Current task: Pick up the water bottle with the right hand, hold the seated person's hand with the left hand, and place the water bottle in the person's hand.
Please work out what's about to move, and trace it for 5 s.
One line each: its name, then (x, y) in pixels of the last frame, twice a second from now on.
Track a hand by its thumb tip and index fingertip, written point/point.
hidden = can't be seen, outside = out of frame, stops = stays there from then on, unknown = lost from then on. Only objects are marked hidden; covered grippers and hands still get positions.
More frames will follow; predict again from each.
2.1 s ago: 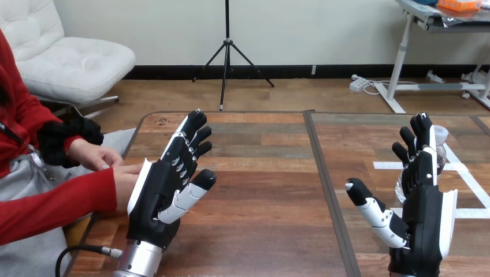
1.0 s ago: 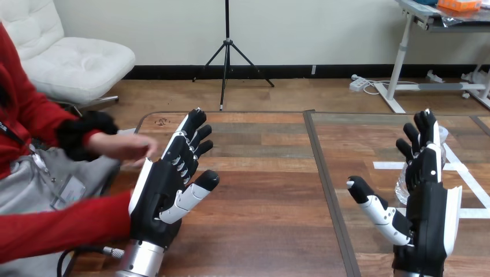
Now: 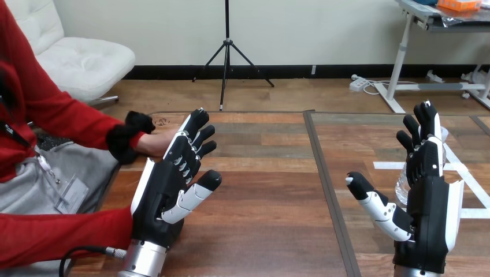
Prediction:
left robot hand: (218, 175)/(203, 109) (218, 175)/(203, 109) (218, 175)/(203, 109) (217, 175)/(201, 109) (216, 175)/(201, 108) (217, 176)/(201, 108) (216, 176)/(200, 107) (214, 175)/(198, 106) (211, 174)/(195, 105) stops
right robot hand: (349, 177)/(428, 103) (351, 176)/(430, 102) (355, 174)/(436, 99) stops

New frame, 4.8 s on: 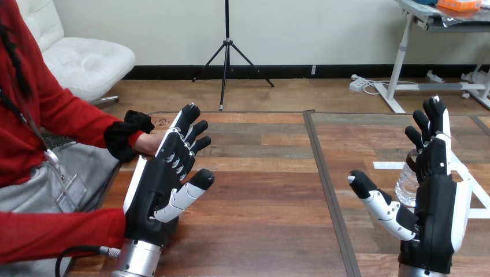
right robot hand: (351, 175)/(436, 97) (352, 175)/(437, 98) (354, 175)/(439, 98) (357, 173)/(444, 97) (377, 167)/(468, 93) (402, 159)/(485, 93) (424, 151)/(488, 98) (434, 141)/(489, 98) (439, 131)/(489, 99) (440, 131)/(489, 109) (429, 140)/(489, 123)

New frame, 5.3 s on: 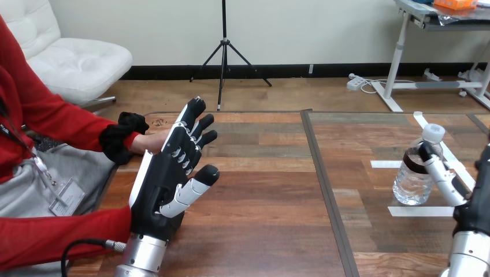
left robot hand: (216, 169)/(199, 98) (217, 170)/(200, 98) (218, 170)/(201, 98) (219, 169)/(201, 97) (221, 169)/(202, 97) (223, 169)/(204, 97) (225, 167)/(206, 93) (231, 172)/(214, 95) (235, 177)/(220, 97) stops
right robot hand: (422, 145)/(489, 132) (413, 147)/(479, 134) (406, 150)/(470, 137) (400, 157)/(462, 146) (395, 160)/(456, 150) (391, 163)/(451, 154) (387, 164)/(448, 155) (385, 165)/(446, 156) (383, 165)/(444, 156) stops

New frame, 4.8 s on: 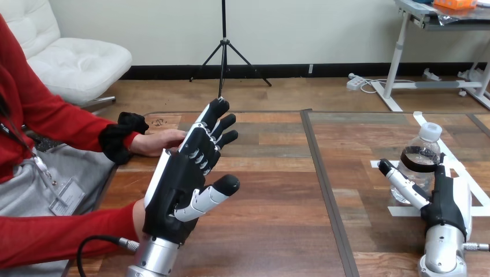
left robot hand: (236, 180)/(221, 99) (233, 180)/(219, 96) (230, 182)/(217, 99) (229, 182)/(215, 98) (224, 184)/(211, 99) (218, 188)/(207, 98) (219, 193)/(211, 101) (226, 194)/(220, 96) (231, 194)/(226, 94) (234, 194)/(230, 93) (232, 191)/(232, 91)
right robot hand: (382, 162)/(443, 155) (381, 160)/(441, 153) (380, 158)/(439, 152) (377, 155)/(438, 147) (381, 149)/(445, 140) (385, 154)/(444, 142) (394, 160)/(441, 151) (397, 165)/(433, 164) (397, 165)/(430, 166) stops

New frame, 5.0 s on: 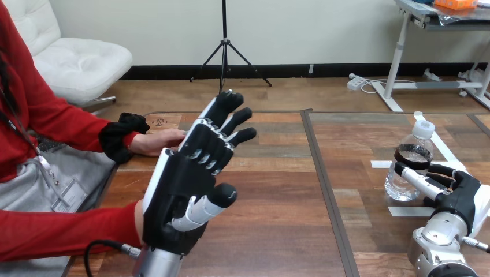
clear water bottle with white cap: (409, 161) (407, 160) (405, 159) (405, 159) (404, 159) (404, 159) (404, 159) (404, 159) (402, 158) (390, 154) (376, 151)
left robot hand: (232, 191)/(232, 91) (238, 192)/(239, 91) (242, 193)/(244, 90) (243, 192)/(244, 89) (243, 193)/(243, 89) (241, 194)/(243, 89) (241, 197)/(243, 88) (239, 202)/(243, 87) (228, 204)/(237, 92) (226, 206)/(231, 97) (227, 207)/(230, 96)
right robot hand: (397, 166)/(429, 167) (391, 164)/(427, 162) (385, 161)/(428, 157) (382, 157)/(437, 154) (382, 154)/(444, 152) (382, 152)/(444, 151) (381, 152)/(443, 150) (379, 152)/(439, 150) (375, 145)/(428, 141) (366, 131)/(416, 127) (359, 126)/(410, 119)

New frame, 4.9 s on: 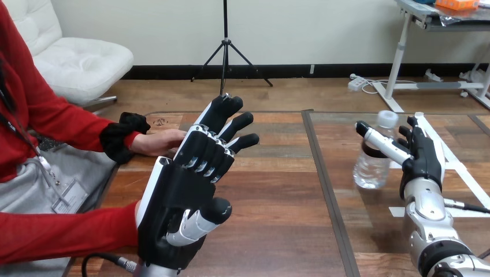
clear water bottle with white cap: (377, 151) (374, 150) (372, 149) (371, 148) (369, 148) (368, 148) (368, 148) (367, 149) (361, 149) (348, 154) (341, 156)
left robot hand: (227, 206)/(230, 96) (224, 209)/(229, 98) (221, 213)/(228, 100) (219, 216)/(227, 102) (222, 219)/(229, 104) (225, 223)/(233, 107) (226, 222)/(234, 108) (229, 220)/(235, 108) (233, 224)/(237, 109) (233, 223)/(237, 109) (239, 222)/(243, 109)
right robot hand: (359, 125)/(411, 119) (359, 129)/(407, 122) (358, 132)/(402, 125) (355, 134)/(396, 128) (349, 134)/(393, 127) (346, 133)/(397, 128) (345, 135)/(397, 131) (341, 139)/(391, 134) (341, 147)/(382, 138) (338, 148)/(367, 142) (332, 147)/(362, 148)

